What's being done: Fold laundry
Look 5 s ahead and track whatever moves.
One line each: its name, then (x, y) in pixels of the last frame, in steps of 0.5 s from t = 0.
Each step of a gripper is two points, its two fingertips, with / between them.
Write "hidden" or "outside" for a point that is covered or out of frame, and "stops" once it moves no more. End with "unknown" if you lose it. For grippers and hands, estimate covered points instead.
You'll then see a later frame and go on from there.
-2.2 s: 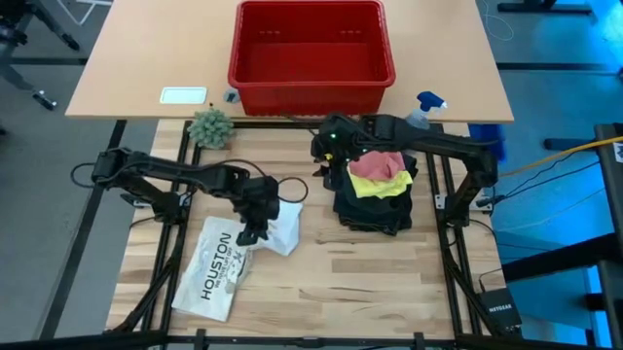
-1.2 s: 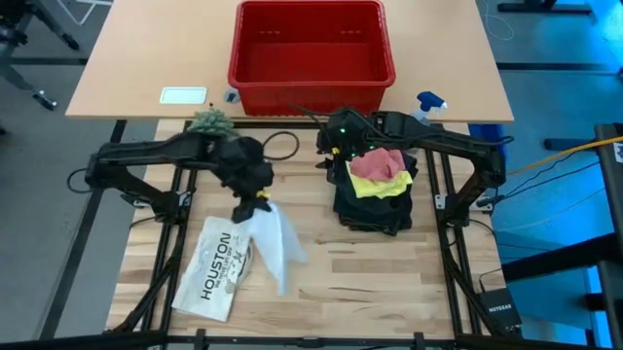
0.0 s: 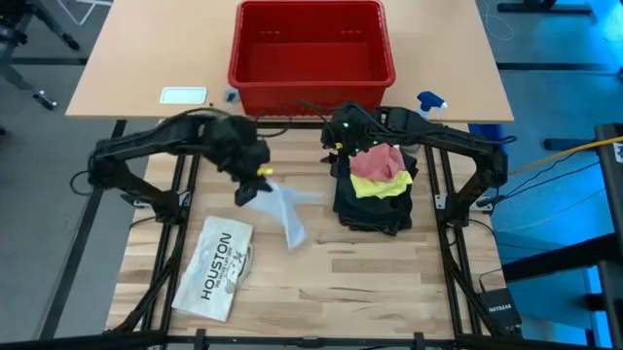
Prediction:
white cloth: (283, 209) (282, 239) (277, 219) (273, 199) (277, 202) (282, 211) (289, 224) (296, 237) (299, 242) stops
robot's left gripper: (271, 188)/(271, 188) (273, 203)/(273, 203) (272, 173)/(272, 173) (264, 161)/(264, 161) (277, 177)/(277, 177) (285, 185)/(285, 185) (296, 211)/(296, 211) (306, 238)/(306, 239) (310, 247)/(313, 254) (305, 218)/(308, 227) (290, 188)/(291, 196)
robot's right gripper: (322, 162)/(324, 150) (322, 165)/(323, 154) (321, 164)/(323, 153) (319, 161)/(323, 151) (318, 161)/(321, 150) (318, 164)/(320, 153) (322, 153)/(324, 143) (323, 152)/(325, 142) (323, 160)/(323, 149) (326, 189)/(326, 180) (311, 217)/(310, 207)

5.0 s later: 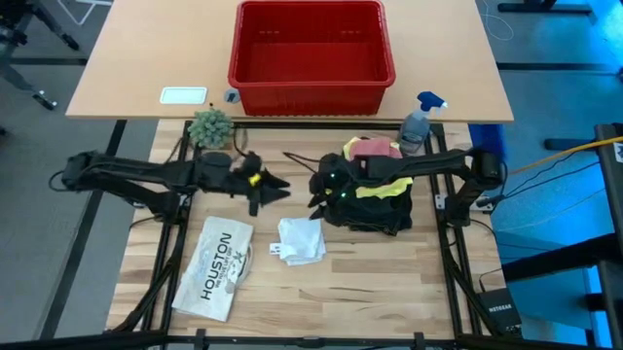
white cloth: (301, 241) (301, 241) (303, 250) (300, 237) (294, 210) (318, 177) (342, 162) (363, 159) (371, 159) stops
robot's left gripper: (290, 188)/(291, 196) (278, 178)/(277, 186) (275, 182)/(272, 189) (267, 172)/(265, 180) (257, 168)/(257, 176) (257, 167)/(257, 175) (257, 167)/(257, 175) (257, 166)/(258, 174) (263, 169)/(264, 177) (267, 168)/(269, 176) (283, 164)/(285, 171)
robot's right gripper: (311, 217)/(310, 207) (296, 221)/(296, 212) (303, 235)/(303, 227) (301, 235)/(301, 235) (296, 202)/(296, 202) (321, 165)/(321, 165) (353, 147)/(353, 147) (376, 144)/(376, 144) (387, 159)/(387, 159) (395, 148)/(400, 147) (375, 148)/(376, 148)

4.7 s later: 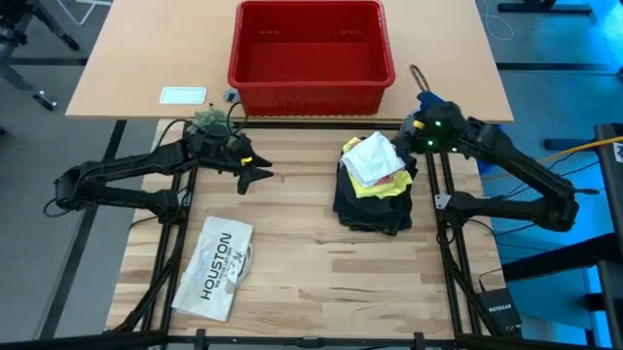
white cloth: (373, 158) (370, 164) (369, 161) (370, 160) (370, 160) (369, 160) (367, 160) (363, 165) (358, 192) (363, 236) (364, 237)
pink cloth: (376, 163) (374, 167) (374, 165) (374, 165) (374, 165) (374, 165) (372, 165) (368, 170) (365, 198) (372, 237) (373, 238)
yellow cloth: (378, 169) (376, 171) (376, 170) (376, 170) (376, 170) (376, 170) (374, 170) (370, 174) (366, 201) (371, 237) (373, 238)
black folded clothes: (374, 193) (374, 193) (374, 193) (374, 193) (374, 193) (374, 193) (373, 192) (371, 195) (371, 215) (376, 249) (378, 250)
robot's left gripper: (272, 166)/(273, 175) (286, 166)/(288, 173) (287, 166)/(289, 174) (297, 165)/(301, 171) (316, 171)/(319, 175) (305, 150)/(308, 154) (325, 169)/(327, 173) (335, 178)/(338, 182) (338, 209)/(340, 212) (328, 275)/(329, 279) (322, 283)/(322, 287)
robot's right gripper: (391, 142)/(396, 141) (373, 160)/(373, 160) (374, 150)/(375, 150) (422, 168)/(422, 168) (424, 174)/(424, 174) (437, 168)/(437, 168) (420, 177)/(420, 177) (401, 176)/(401, 176) (397, 195)/(397, 195) (410, 231)/(410, 231) (421, 239)/(421, 239)

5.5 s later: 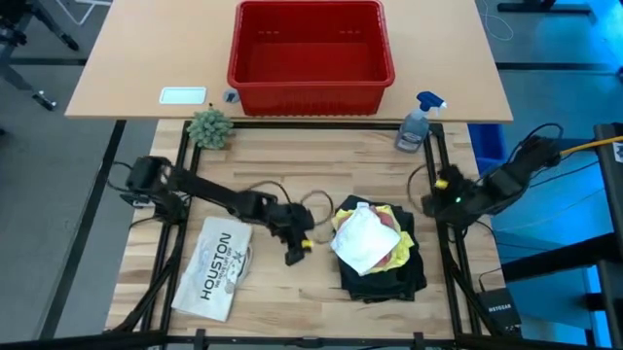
red plastic bin: (311, 56) (311, 56) (311, 56) (311, 56) (311, 59) (311, 62) (314, 76) (315, 95) (316, 107) (317, 113) (317, 113)
robot's left gripper: (312, 249)/(312, 253) (295, 155)/(297, 161) (269, 84)/(273, 95) (267, 80)/(270, 91) (263, 78)/(266, 88) (264, 78)/(265, 83) (265, 92)/(265, 97) (266, 131)/(266, 135) (267, 141)/(268, 150) (280, 121)/(282, 132) (295, 124)/(295, 124)
robot's right gripper: (426, 202)/(426, 202) (423, 142)/(423, 142) (358, 113)/(363, 104) (347, 85)/(351, 75) (354, 91)/(358, 83) (357, 88)/(359, 84) (361, 98)/(362, 93) (365, 128)/(365, 123) (365, 137)/(369, 124) (375, 117)/(378, 108) (360, 122)/(360, 122)

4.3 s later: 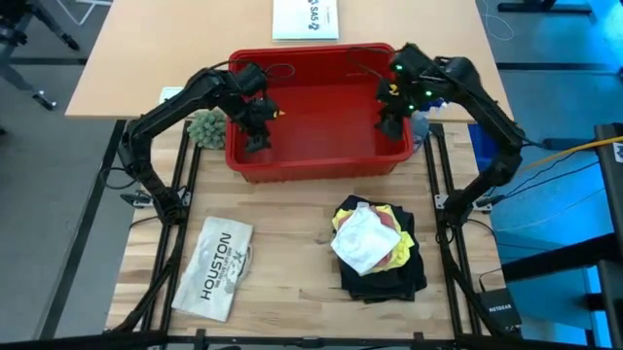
white cloth: (364, 239) (364, 239) (364, 239) (364, 239) (364, 239) (364, 239) (364, 239) (364, 239) (364, 239) (363, 239) (342, 239)
pink cloth: (374, 238) (374, 238) (374, 238) (374, 238) (374, 238) (374, 238) (374, 238) (374, 238) (374, 238) (373, 239) (353, 240)
yellow cloth: (375, 239) (375, 239) (375, 239) (375, 239) (375, 239) (375, 239) (375, 239) (375, 239) (375, 239) (372, 240) (353, 242)
black folded clothes: (380, 252) (380, 252) (380, 252) (380, 252) (380, 252) (380, 252) (380, 252) (380, 252) (380, 252) (380, 252) (359, 255)
robot's left gripper: (269, 138)/(270, 149) (301, 108)/(301, 108) (284, 146)/(284, 146) (280, 154)/(280, 154) (283, 143)/(283, 143) (292, 138)/(292, 138) (295, 197)/(295, 197) (288, 234)/(288, 234) (285, 242)/(285, 242) (283, 248)/(283, 248) (280, 247)/(280, 247)
robot's right gripper: (374, 128)/(378, 116) (363, 104)/(363, 104) (361, 138)/(361, 138) (369, 163)/(369, 163) (374, 143)/(374, 143) (378, 151)/(378, 151) (362, 186)/(362, 186) (399, 209)/(399, 209) (422, 234)/(422, 234) (413, 246)/(413, 246) (388, 255)/(388, 255)

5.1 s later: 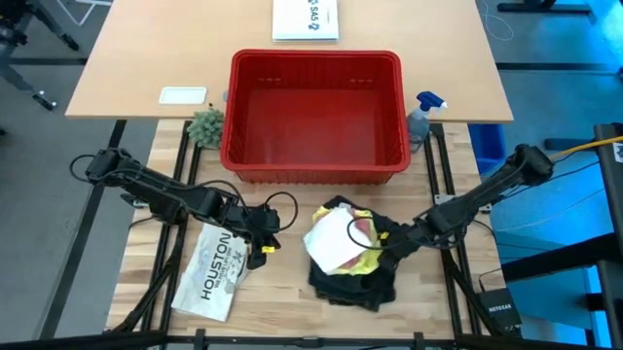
white cloth: (337, 239) (306, 232) (303, 232) (303, 232) (306, 233) (316, 234) stops
pink cloth: (348, 240) (316, 235) (316, 234) (315, 234) (317, 235) (322, 237) stops
yellow cloth: (349, 242) (320, 238) stops
black folded clothes: (353, 256) (321, 254) stops
robot's left gripper: (280, 247)/(280, 247) (277, 246)/(277, 246) (272, 231)/(272, 231) (285, 219)/(285, 219) (308, 234)/(308, 234) (331, 248)/(331, 248) (332, 250)/(332, 250) (334, 244)/(334, 244) (325, 230)/(325, 230) (314, 239)/(314, 239) (313, 242)/(313, 242)
robot's right gripper: (382, 257)/(382, 257) (350, 257)/(350, 257) (363, 257)/(363, 257) (359, 239)/(359, 239) (354, 225)/(354, 225) (354, 224)/(354, 224) (353, 225)/(353, 225) (339, 224)/(339, 224) (333, 226)/(333, 226) (323, 227)/(323, 227) (332, 242)/(332, 242)

